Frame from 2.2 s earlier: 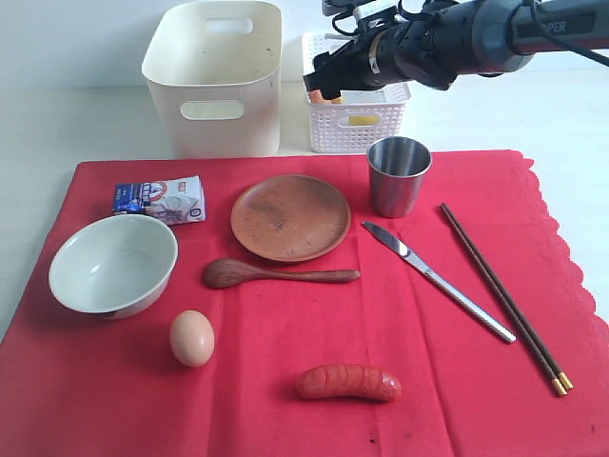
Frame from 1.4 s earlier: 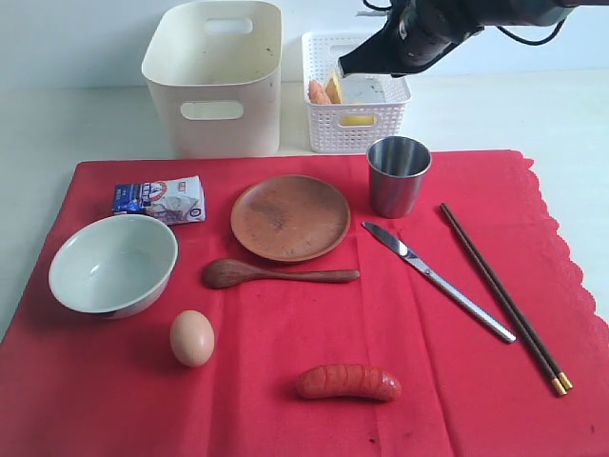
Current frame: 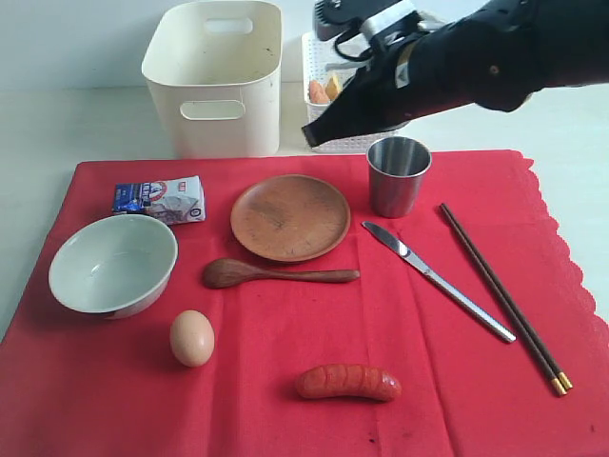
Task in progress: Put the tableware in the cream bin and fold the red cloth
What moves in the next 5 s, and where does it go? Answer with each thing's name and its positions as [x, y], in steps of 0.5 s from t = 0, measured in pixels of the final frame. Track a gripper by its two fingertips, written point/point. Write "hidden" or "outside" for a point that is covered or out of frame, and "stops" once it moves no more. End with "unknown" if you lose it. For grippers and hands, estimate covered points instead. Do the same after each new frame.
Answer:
robot's right gripper: [343, 110]/[343, 110] [245, 227]/[245, 227] [244, 235]/[244, 235] [242, 238]/[244, 235] [171, 323]/[208, 253] [162, 374]/[203, 298] [174, 364]/[201, 310] [185, 324]/[212, 270] [249, 221]/[280, 181] [321, 110]/[358, 85] [331, 63]/[367, 47]

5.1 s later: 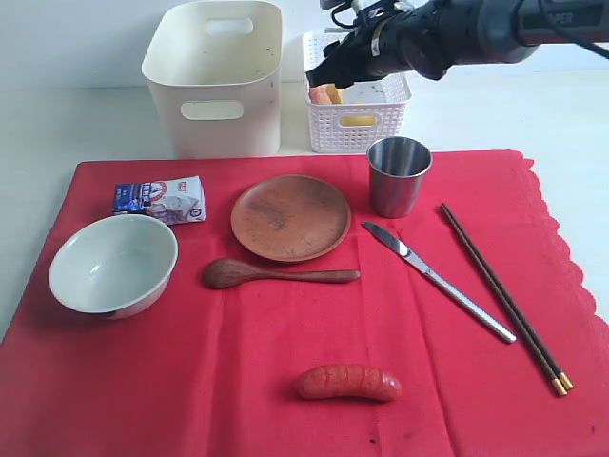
brown egg: hidden hidden [362, 95] [365, 91] [368, 87] stops
robot's right gripper: [327, 66]/[363, 50] [328, 87]/[363, 72] [335, 84]/[386, 64] [388, 67]/[431, 50] [424, 55]/[425, 54] [422, 82]/[422, 82] [362, 190]/[362, 190] [338, 344]/[357, 317] [331, 392]/[368, 331] [345, 403]/[366, 365] [346, 399]/[364, 368]

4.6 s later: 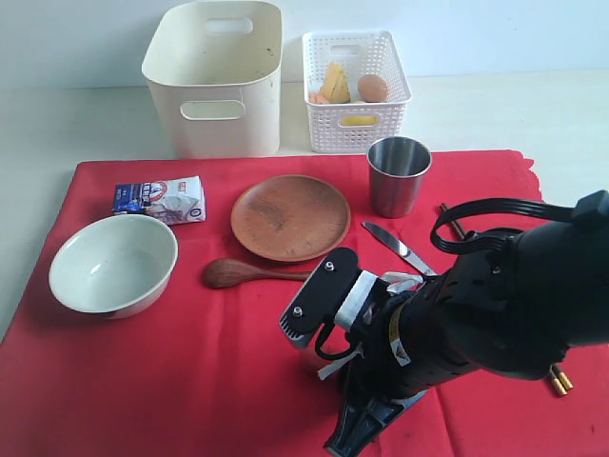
red sausage: hidden hidden hidden [316, 328] [285, 248] [328, 148] [371, 45] [368, 50] [354, 82] [351, 89] [351, 89]
robot's right gripper: [346, 399]/[364, 368] [346, 399]/[364, 368] [339, 393]/[357, 363] [309, 355]/[329, 325] [265, 288]/[288, 261] [317, 178]/[342, 162] [381, 66]/[407, 59] [341, 67]/[380, 56] [342, 78]/[397, 62] [371, 34]/[433, 18] [374, 70]/[376, 70]

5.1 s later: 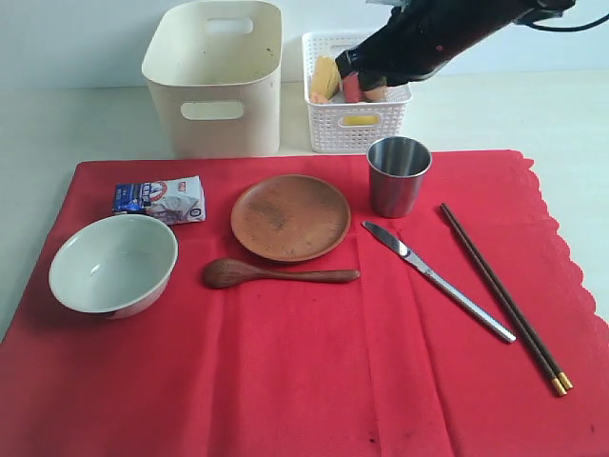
blue and white milk carton: [159, 200] [159, 200] [159, 200] [159, 200] [160, 201] [161, 203] [157, 142] [281, 48] [356, 73] stops
white ceramic bowl: [113, 266] [113, 266] [113, 266] [113, 266] [108, 271] [99, 280] stops
robot's right gripper: [361, 84]/[362, 84] [245, 134]/[246, 133] [186, 163]/[214, 139] [121, 194]/[165, 146] [132, 217]/[168, 168] [145, 212]/[163, 181] [134, 171]/[154, 139] [256, 28]/[286, 8] [341, 67]/[369, 54] [340, 69]/[368, 59] [336, 68]/[365, 64]

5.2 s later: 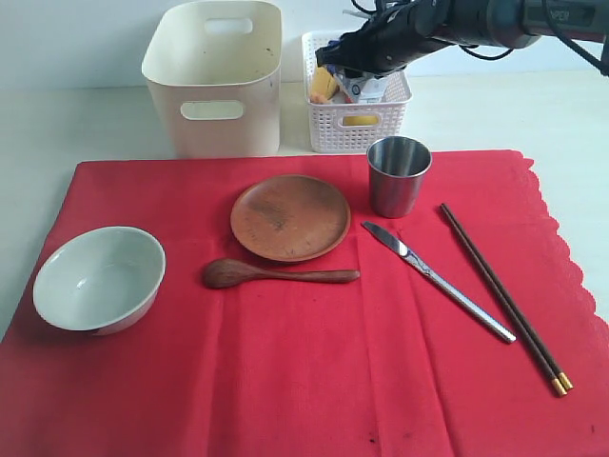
blue and white milk carton: [358, 76] [354, 86] [342, 95] [342, 95] [342, 95] [342, 95] [342, 95] hidden hidden hidden hidden
robot's right gripper: [336, 65]/[366, 61] [335, 64]/[367, 60] [326, 71]/[373, 66] [335, 41]/[365, 38] [352, 44]/[353, 43] [353, 14]/[354, 14] [372, 22]/[373, 22] [295, 80]/[295, 80] [255, 113]/[255, 113] [205, 158]/[205, 158] [132, 232]/[132, 232]

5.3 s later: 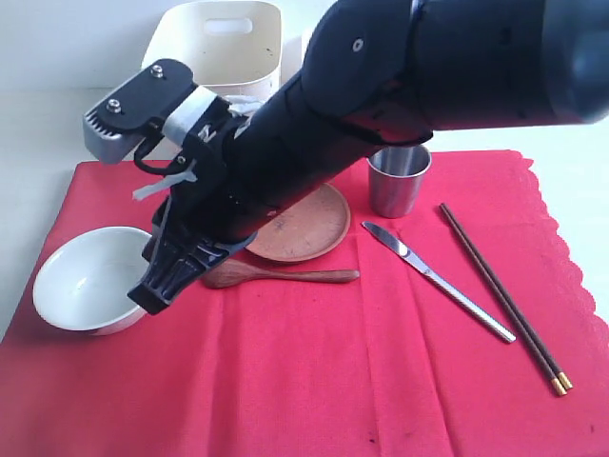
white ceramic bowl: [99, 280] [99, 280] [99, 280] [108, 288] [102, 240] [149, 129] [175, 32] [190, 21] [208, 39] [233, 84] [233, 97]
robot's right gripper: [151, 258]/[156, 252] [127, 260]/[176, 216] [129, 266]/[177, 228] [151, 265]/[159, 258] [135, 219]/[139, 216] [188, 98]/[192, 96] [221, 9]/[225, 9] outside [239, 22]/[252, 24] [219, 27]/[260, 32] [233, 4]/outside

